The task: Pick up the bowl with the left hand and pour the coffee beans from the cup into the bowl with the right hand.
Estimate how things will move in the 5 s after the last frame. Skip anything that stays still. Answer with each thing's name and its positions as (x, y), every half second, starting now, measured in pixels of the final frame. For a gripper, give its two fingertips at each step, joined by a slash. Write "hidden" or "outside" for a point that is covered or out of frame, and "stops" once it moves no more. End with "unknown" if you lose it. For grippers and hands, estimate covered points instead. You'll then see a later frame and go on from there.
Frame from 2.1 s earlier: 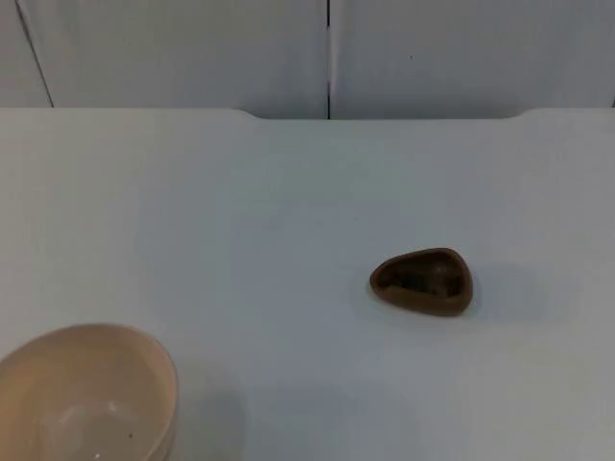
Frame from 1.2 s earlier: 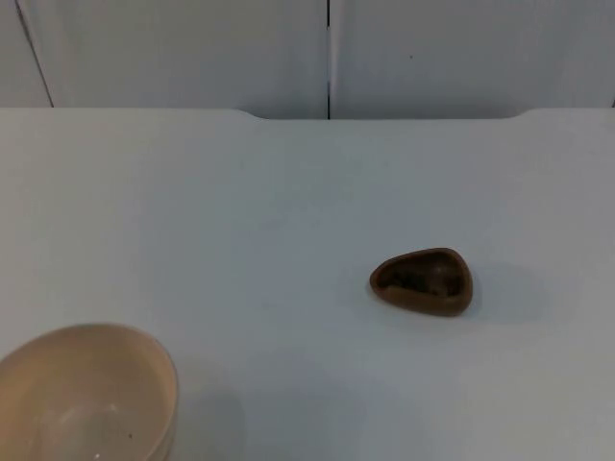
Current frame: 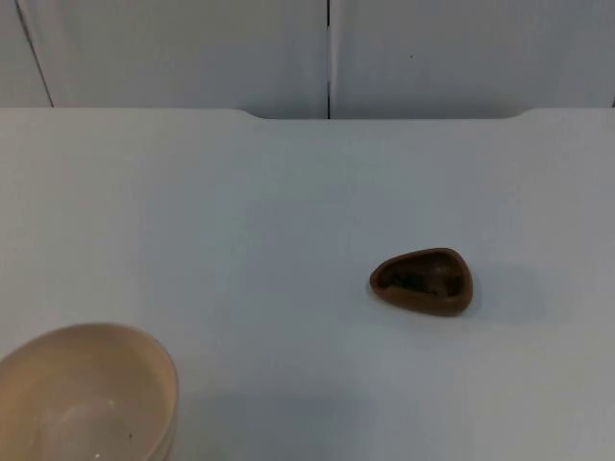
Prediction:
robot's left gripper: outside outside outside outside/(31, 219) outside/(45, 267) outside/(32, 260) outside/(28, 275) outside/(24, 297) outside/(28, 366) outside/(40, 365) outside/(44, 394)

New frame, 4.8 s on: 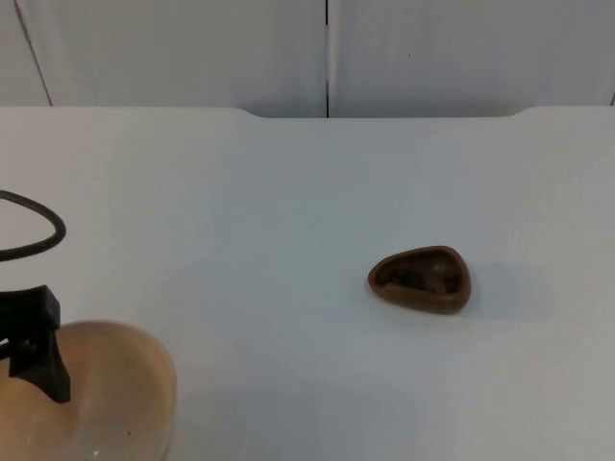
beige bowl: (77, 410) (82, 406) (84, 405) (84, 405) (88, 402) (100, 395) (111, 378) (120, 336) (135, 280) (194, 258) (242, 262)
robot's left gripper: outside/(41, 394) outside/(84, 374) outside/(69, 383) outside/(42, 386) outside/(7, 402) outside (1, 363)/(3, 362) (0, 338)/(3, 338) (28, 273)/(30, 272) (89, 252)/(91, 252) (165, 250)/(167, 250)

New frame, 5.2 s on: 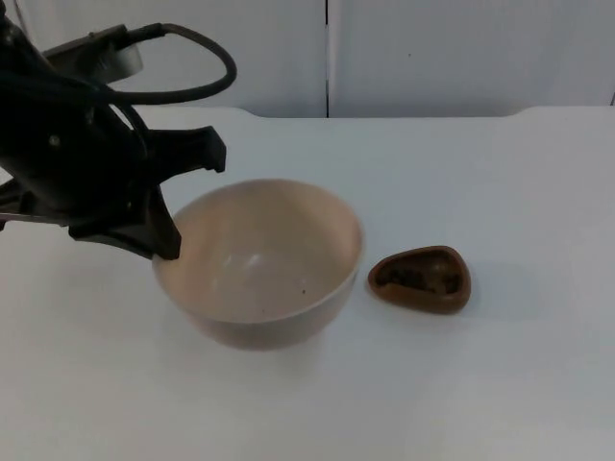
beige bowl: (259, 263) (268, 266) (276, 269) (283, 272) stops
robot's left gripper: (168, 249)/(170, 248) (179, 256)/(180, 256) (190, 251)/(192, 251) stops
robot's right gripper: outside outside outside outside outside outside outside outside (469, 116)/(560, 105) (456, 142)/(545, 134) (457, 165)/(546, 163)

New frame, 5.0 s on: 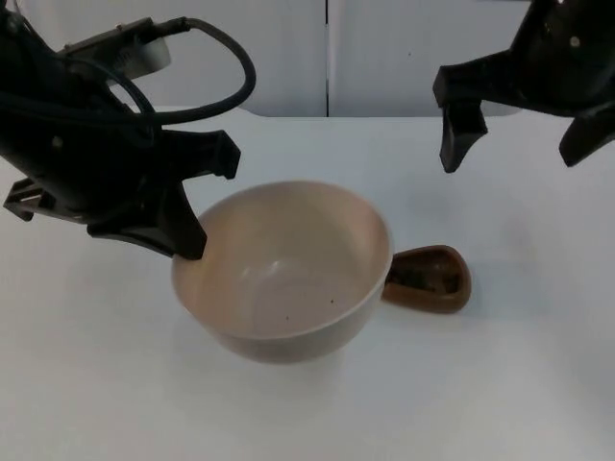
brown wooden cup: (422, 280) (422, 280) (422, 280) (422, 280) (421, 280) (420, 277) (420, 277) (420, 279) (420, 279) (427, 246) (461, 170)
coffee beans: (417, 280) (417, 280) (417, 280) (417, 280) (417, 279) (415, 276) (415, 276) (415, 278) (415, 278) (420, 248) (448, 174)
robot's right gripper: (457, 165)/(546, 163) (435, 233)/(508, 231) (427, 259)/(496, 257) (428, 281)/(491, 278) (444, 276)/(468, 275) (447, 273)/(460, 272) (447, 273)/(460, 272) (449, 276)/(462, 276) (448, 277)/(462, 276) (453, 242)/(464, 241) (483, 160)/(496, 159)

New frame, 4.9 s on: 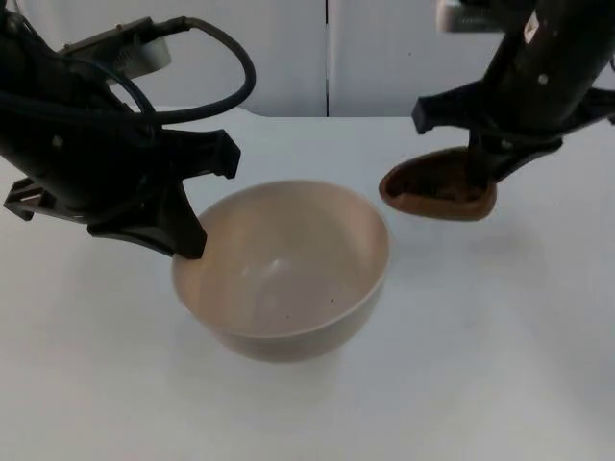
beige bowl: (283, 270) (283, 268) (320, 294) (345, 319) stops
brown wooden cup: (440, 184) (544, 111) (546, 119) (533, 155) (507, 161) (459, 111) (441, 76) (435, 63) (421, 36) (407, 10) (404, 0)
coffee beans: (429, 188) (524, 117) (518, 126) (502, 165) (478, 179) (431, 137) (411, 122) (407, 116) (395, 82) (383, 47) (379, 39)
robot's left gripper: (194, 248)/(195, 248) (194, 247)/(195, 247) (246, 275)/(248, 275) (253, 280)/(254, 280) stops
robot's right gripper: (471, 178)/(484, 177) (575, 98)/(589, 96) (583, 104)/(596, 102) (553, 134)/(565, 129) (532, 130)/(545, 120) (477, 60)/(489, 45) (439, 24)/(447, 5) (441, 8)/outside outside outside outside

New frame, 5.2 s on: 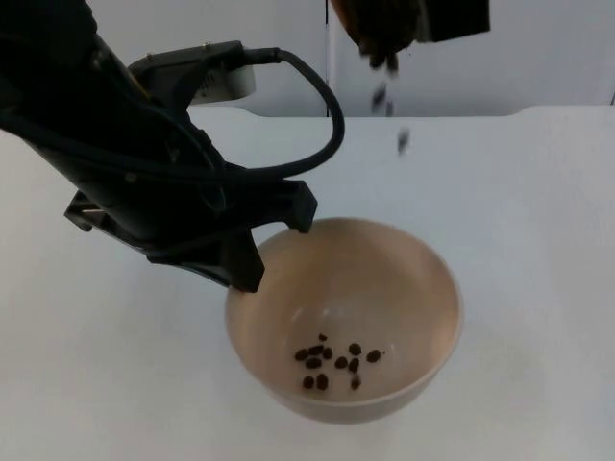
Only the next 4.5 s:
beige bowl: (344, 320) (344, 320) (344, 320) (344, 320) (344, 320) (345, 320) (345, 320) (310, 292) (260, 237) (248, 164)
brown wooden cup: (406, 0) (408, 0) (400, 0) (391, 0) (395, 0) (417, 0) (455, 0) (466, 0) (459, 18) (458, 91)
coffee beans: (380, 43) (325, 368) (326, 368) (327, 368) (328, 368) (328, 368) (329, 368) (298, 338) (253, 280) (238, 206)
robot's left gripper: (252, 279)/(253, 279) (252, 279)/(253, 279) (252, 279)/(253, 279) (251, 279)/(253, 280) (251, 280)/(253, 280) (252, 280)/(253, 280) (252, 280)/(253, 280) (253, 275)/(255, 275) (153, 222)/(154, 221) (171, 167)/(172, 167)
robot's right gripper: outside outside outside outside outside outside outside outside outside (494, 110)/(507, 108)

